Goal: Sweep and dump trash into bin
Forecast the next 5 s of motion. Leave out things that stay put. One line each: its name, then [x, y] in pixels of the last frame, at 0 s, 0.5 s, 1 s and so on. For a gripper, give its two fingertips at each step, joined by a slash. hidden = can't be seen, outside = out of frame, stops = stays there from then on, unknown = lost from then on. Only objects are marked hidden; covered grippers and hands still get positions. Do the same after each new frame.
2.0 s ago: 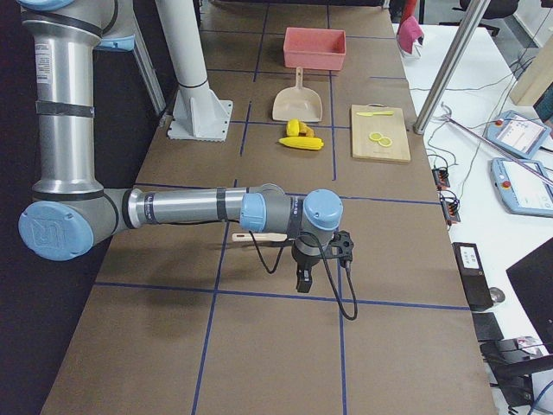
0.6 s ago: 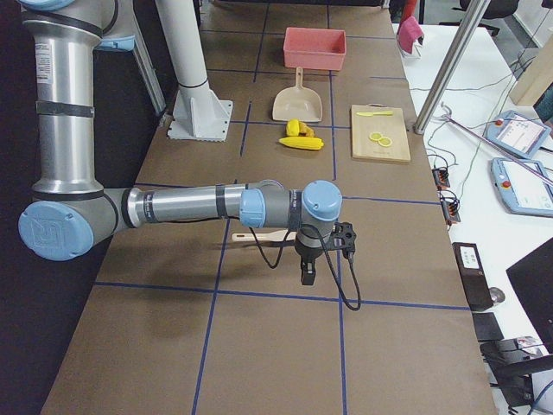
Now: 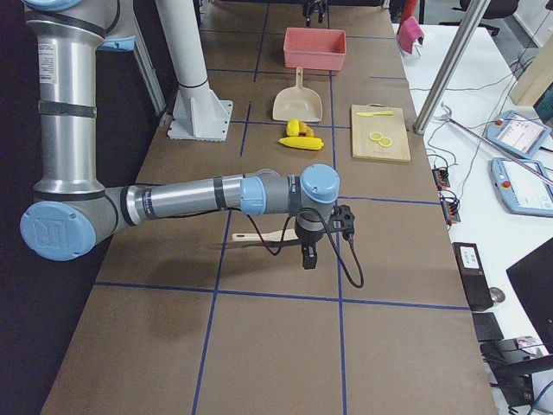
wooden hand brush with black bristles: [276, 237] [276, 237] [276, 237] [276, 237] [276, 236] [277, 228] [279, 218] [288, 193] [292, 175] [291, 168] [289, 161]
robot's left gripper: [318, 24]/[307, 27] [316, 41]/[302, 43] [314, 48]/[300, 50] [315, 48]/[301, 50] [315, 48]/[301, 50] [316, 50]/[302, 52] [312, 61]/[297, 64] [312, 68]/[295, 70] [305, 78]/[288, 79] [302, 83]/[285, 84] [300, 87]/[291, 88]
robot's right gripper: [303, 236]/[306, 264] [292, 216]/[295, 242] [277, 212]/[279, 236] [267, 222]/[269, 244] [262, 229]/[263, 247] [258, 235]/[259, 243] [262, 220]/[263, 226] [273, 195]/[275, 201] [277, 174]/[279, 179] [273, 165]/[275, 170] [272, 160]/[274, 164]

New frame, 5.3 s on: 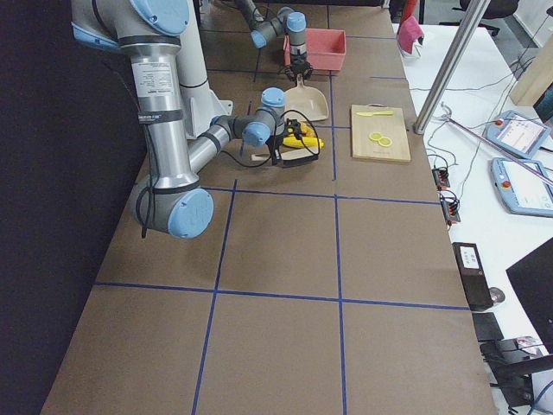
wooden hand brush with black bristles: [288, 156] [285, 155] [283, 153] [283, 147] [283, 142] [283, 137] [286, 132] [289, 128] [292, 131] [295, 138] [297, 144]
beige dustpan: [304, 100] [306, 101] [307, 103] [306, 105] [306, 108] [306, 110] [308, 112] [309, 114] [313, 109] [317, 102] [322, 91]
yellow corn cob: [302, 143] [302, 143] [302, 141] [303, 138] [305, 134] [306, 130] [308, 126] [310, 122] [314, 116] [319, 108] [325, 96]
small yellow toy vegetable: [293, 128] [293, 128] [293, 127] [291, 125] [290, 123] [290, 121] [293, 119] [296, 116] [300, 111] [304, 105] [308, 94]
orange-brown toy food piece: [306, 130] [306, 130] [306, 129] [306, 126] [307, 123] [308, 119] [311, 116] [314, 113] [316, 108] [318, 101] [320, 90]
robot's left gripper: [300, 87]/[295, 88] [304, 87]/[299, 88] [304, 89]/[298, 90] [304, 92]/[298, 93] [302, 93]/[296, 94] [302, 95]/[296, 96] [303, 99]/[297, 100] [304, 99]/[297, 100] [304, 98]/[298, 100] [305, 98]/[299, 100] [310, 82]/[304, 84]
robot's right gripper: [273, 159]/[274, 164] [271, 158]/[272, 162] [267, 154]/[268, 158] [264, 148]/[265, 153] [266, 142]/[267, 147] [268, 137]/[269, 142] [267, 128]/[268, 133] [272, 125]/[272, 130] [276, 128]/[277, 132] [277, 130]/[277, 135] [281, 146]/[281, 151]

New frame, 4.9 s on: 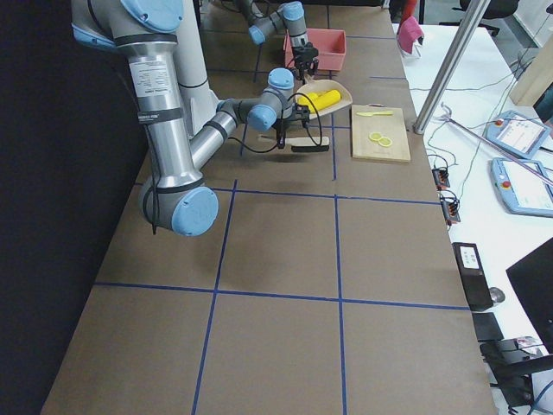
wooden hand brush with black bristles: [297, 143] [298, 150] [299, 158] [300, 162] stops
beige dustpan: [321, 96] [326, 65] [330, 34] [330, 17] [326, 14] [323, 11] [320, 11] [319, 12] [312, 35] [305, 59] [300, 80]
yellow corn cob: [324, 101] [328, 70] [333, 38] [333, 22] [328, 23] [324, 25] hidden hidden hidden hidden hidden
small yellow toy vegetable: [307, 99] [312, 68] [318, 37] [319, 20] [315, 17] [311, 15] [311, 28] [312, 49] stops
orange-brown toy food piece: [319, 95] [323, 64] [327, 34] [328, 15] [326, 11] [325, 7] [326, 23] [330, 49] stops
robot's left gripper: [309, 86]/[303, 88] [312, 56]/[307, 58] [313, 25]/[308, 27] [309, 6]/[304, 8] outside/[304, 0] outside outside outside [320, 1]/[315, 3] [312, 37]/[306, 38] [297, 69]/[291, 69]
robot's right gripper: [280, 143]/[280, 148] [282, 157]/[283, 161] [283, 161]/[283, 166] [284, 164]/[284, 169] stops

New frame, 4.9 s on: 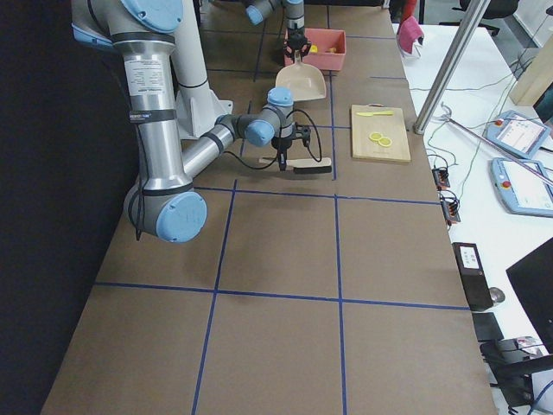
wooden hand brush with black bristles: [298, 164] [298, 164] [298, 163] [299, 162] [300, 161] [296, 181] [289, 210] [286, 225] [285, 227] [284, 230] [283, 232]
beige dustpan: [300, 79] [298, 88] [297, 95] stops
robot's left gripper: [299, 64]/[293, 65] [294, 77]/[288, 78] [297, 78]/[290, 79] [303, 74]/[286, 77] [315, 51]/[298, 57] [324, 20]/[309, 30] outside/[316, 10] outside/[315, 3] outside/[312, 4] outside/[308, 6] outside/[306, 3]
robot's right gripper: [282, 165]/[282, 170] [282, 166]/[283, 170] [281, 164]/[281, 168] [281, 159]/[281, 164] [284, 160]/[284, 164] [279, 180]/[279, 185] [271, 211]/[270, 216] [269, 225]/[268, 231] [268, 229]/[267, 235] [269, 224]/[267, 237] [279, 211]/[275, 234]

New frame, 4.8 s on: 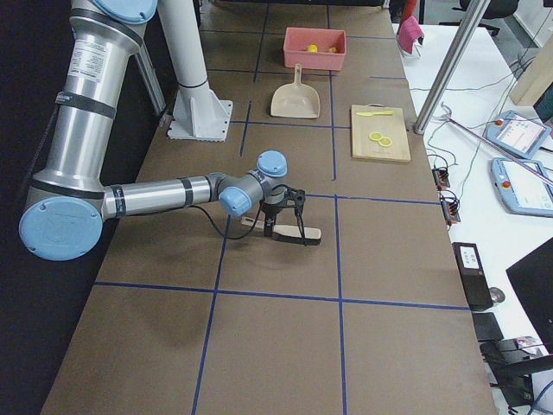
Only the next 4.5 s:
robot's right gripper: [273, 215]/[270, 235] [283, 219]/[280, 243] [291, 236]/[292, 263] [294, 253]/[297, 283] [293, 259]/[298, 288] [294, 264]/[297, 294] [296, 269]/[298, 299] [297, 268]/[299, 299] stops

